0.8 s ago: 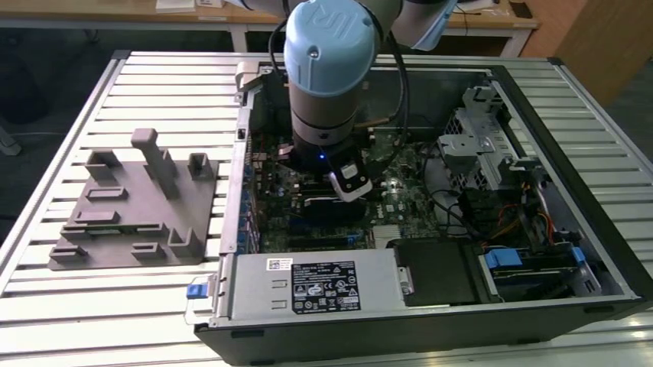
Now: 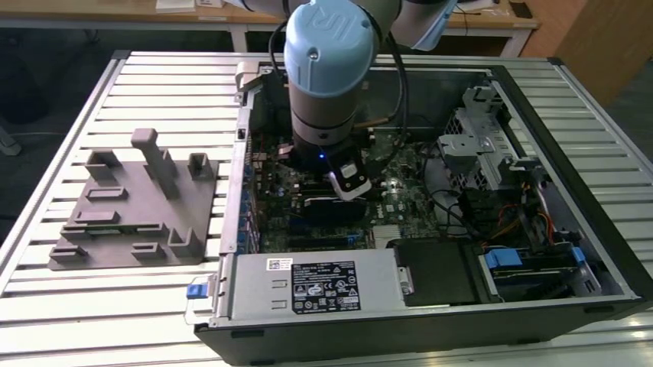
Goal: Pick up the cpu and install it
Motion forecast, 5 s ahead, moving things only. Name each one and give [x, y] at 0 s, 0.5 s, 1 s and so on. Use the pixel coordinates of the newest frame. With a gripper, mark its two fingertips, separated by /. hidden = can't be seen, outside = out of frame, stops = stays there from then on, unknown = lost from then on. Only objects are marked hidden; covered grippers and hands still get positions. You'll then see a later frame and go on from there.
gripper: [320, 180]/[320, 180] [320, 180]/[320, 180] [320, 181]/[319, 181] [320, 179]/[320, 179] [320, 176]/[320, 176] [320, 172]/[320, 172] [321, 176]/[320, 176] [324, 175]/[323, 175] [326, 169]/[326, 169] [331, 165]/[330, 165] [338, 166]/[338, 166]

